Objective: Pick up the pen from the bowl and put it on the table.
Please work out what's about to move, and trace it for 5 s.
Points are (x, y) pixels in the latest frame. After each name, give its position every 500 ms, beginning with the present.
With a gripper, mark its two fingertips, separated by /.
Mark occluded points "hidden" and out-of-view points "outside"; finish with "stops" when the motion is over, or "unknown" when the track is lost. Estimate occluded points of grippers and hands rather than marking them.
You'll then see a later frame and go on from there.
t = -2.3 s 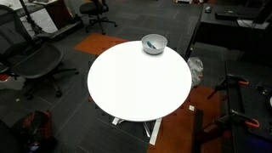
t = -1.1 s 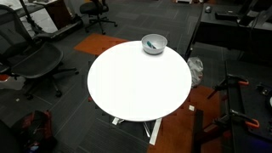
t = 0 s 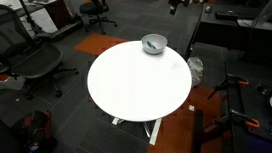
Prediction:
teal-capped marker pen: (153, 46) (153, 46) (153, 46) (153, 46) (153, 46) (153, 46) (153, 46) (153, 46) (153, 46) (153, 40) (154, 32)
gripper: (184, 6)/(172, 14) (173, 18)/(162, 25) (163, 29)/(152, 35) (160, 35)/(149, 40) (159, 36)/(148, 41) (158, 39)/(148, 44) (158, 41)/(148, 46) (156, 44)/(150, 47) (154, 46)/(152, 47) (152, 40)/(150, 41) (152, 29)/(150, 30)

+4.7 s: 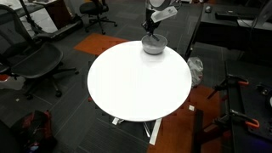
teal-capped marker pen: (153, 36) (155, 29) (159, 34) (159, 44) (164, 55) (166, 58) (163, 67) (151, 75) (138, 80) (127, 91) (123, 97)
gripper: (152, 34)/(149, 35) (153, 26)/(151, 28) (156, 31)/(153, 32) (155, 42)/(154, 44) (159, 54)/(159, 56) (162, 57)/(163, 59) (158, 66)/(159, 69) (146, 74)/(147, 77) (133, 79)/(133, 83) (123, 90)/(123, 93) (118, 98)/(118, 101)

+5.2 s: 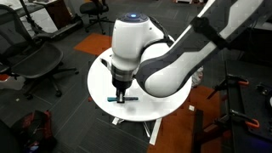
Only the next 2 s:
gripper: (119, 98)/(119, 102) (120, 94)/(120, 98) (121, 85)/(120, 97) (121, 82)/(120, 96) (118, 79)/(117, 93)

